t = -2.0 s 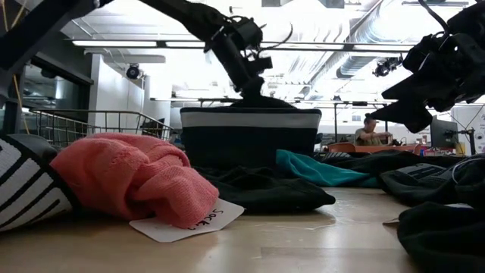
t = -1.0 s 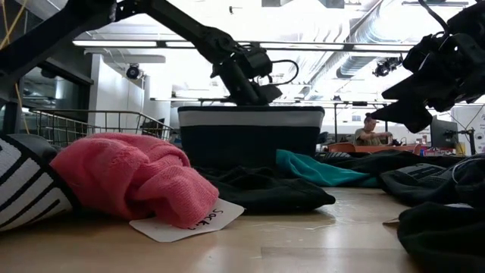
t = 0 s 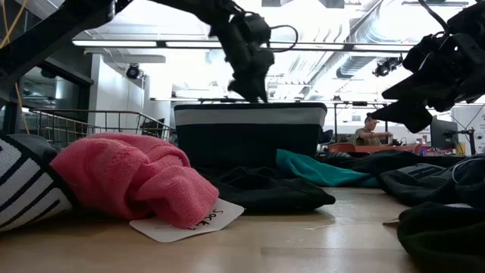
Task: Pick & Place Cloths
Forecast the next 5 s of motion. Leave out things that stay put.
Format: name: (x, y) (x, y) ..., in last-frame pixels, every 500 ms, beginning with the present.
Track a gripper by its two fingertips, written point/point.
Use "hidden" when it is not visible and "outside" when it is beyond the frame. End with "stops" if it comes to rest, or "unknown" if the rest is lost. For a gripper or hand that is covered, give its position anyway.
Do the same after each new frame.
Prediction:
robot's left gripper: (256, 108)/(263, 104) (220, 118)/(227, 116) (208, 120)/(217, 116) (215, 125)/(223, 120) (218, 127)/(222, 125) (220, 123)/(221, 122) (220, 116)/(222, 114) (215, 117)/(218, 116) (208, 119)/(210, 119) (209, 120)/(217, 117) (214, 121)/(220, 118)

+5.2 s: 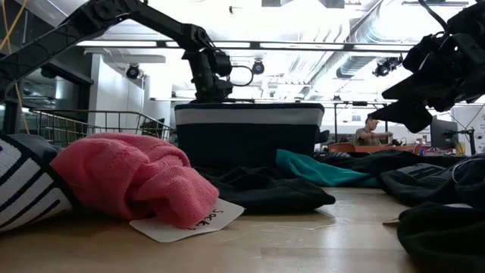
robot's left gripper: (213, 127)/(219, 124) (215, 120)/(219, 118) (216, 120)/(217, 120) (224, 111)/(224, 111) (249, 121)/(249, 121) (243, 145)/(243, 145) (238, 147)/(238, 147) (238, 144)/(239, 144) (238, 134)/(244, 128) (236, 111)/(243, 105) (232, 94)/(236, 88)

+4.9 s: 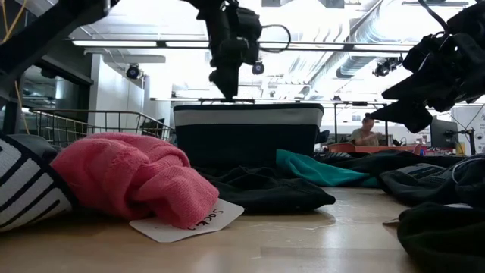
black garment: (383, 165) (383, 165) (383, 165) (383, 165) (383, 165) (383, 165) (384, 165) (381, 158) (361, 133) (329, 95) (296, 57)
robot's left gripper: (229, 100)/(233, 94) (232, 85)/(234, 79) (206, 61)/(206, 53) (181, 49)/(177, 41) (160, 53)/(157, 46) (158, 55)/(155, 47) (158, 56)/(154, 48) (158, 56)/(154, 48) (158, 56)/(154, 48) (159, 52)/(156, 45) (166, 42)/(163, 36)
robot's right gripper: (382, 100)/(372, 118) (382, 100)/(372, 118) (381, 97)/(372, 116) (379, 82)/(372, 106) (389, 115)/(386, 124) (388, 159)/(392, 155) (394, 173)/(400, 171) (384, 158)/(384, 158) (374, 93)/(375, 93) (354, 44)/(354, 44) outside

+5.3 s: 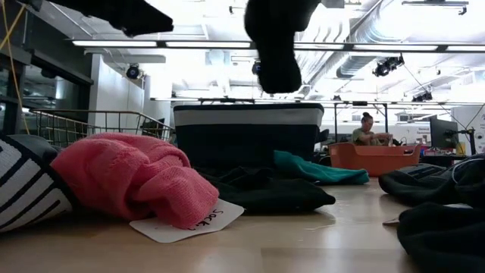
black garment: (277, 34) (268, 35) (256, 15) (258, 18) (259, 19) (255, 16) (252, 14) (252, 14) (251, 17) (224, 23) (167, 41)
robot's left gripper: (174, 28)/(173, 23) (200, 8)/outside (216, 15)/outside (238, 22)/(253, 7) (254, 3)/outside outside outside outside outside (234, 1)/(235, 1) (176, 28)/(177, 29)
robot's right gripper: outside outside outside outside outside outside outside outside outside outside outside/(276, 4)

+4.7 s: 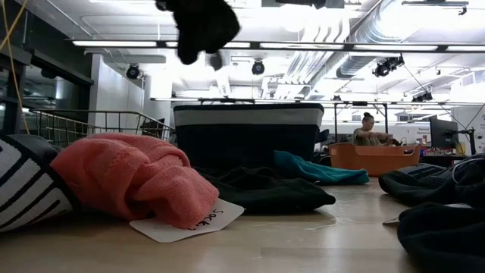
black garment: (206, 27) (142, 51) (125, 93) (124, 133) (125, 136) (130, 142) (133, 146) stops
robot's left gripper: (213, 11)/(214, 11) (158, 42)/(158, 42) (143, 88)/(143, 89) (135, 129)/(136, 130) (133, 136)/(136, 139) (131, 119)/(138, 124) (141, 96)/(149, 95) (151, 84)/(158, 80) stops
robot's right gripper: outside/(275, 1) outside/(277, 5) outside/(277, 8) outside/(279, 13) outside/(280, 14) (275, 0)/(280, 15) (306, 36)/(308, 50) (392, 47)/(387, 69) outside outside outside

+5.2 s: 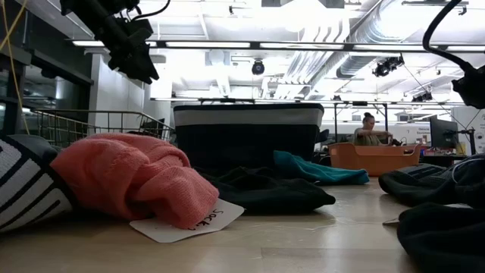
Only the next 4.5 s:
dark garment with grey print: (442, 182) (438, 182) (428, 180) (419, 178) (409, 176) stops
white cloth: hidden hidden hidden hidden (374, 97) (305, 59) (259, 42) (240, 35) (250, 29) (256, 28)
robot's left gripper: (151, 84)/(158, 80) (151, 84)/(158, 80) (151, 84)/(158, 80) (154, 82)/(160, 77) (156, 81)/(161, 75) (174, 60)/(175, 48) (192, 31)/(187, 19) (218, 23)/(215, 18) (228, 30)/(229, 29) (235, 37)/(238, 36)
robot's right gripper: outside outside outside (408, 57)/(408, 57) (349, 1)/(349, 1) outside outside outside outside outside

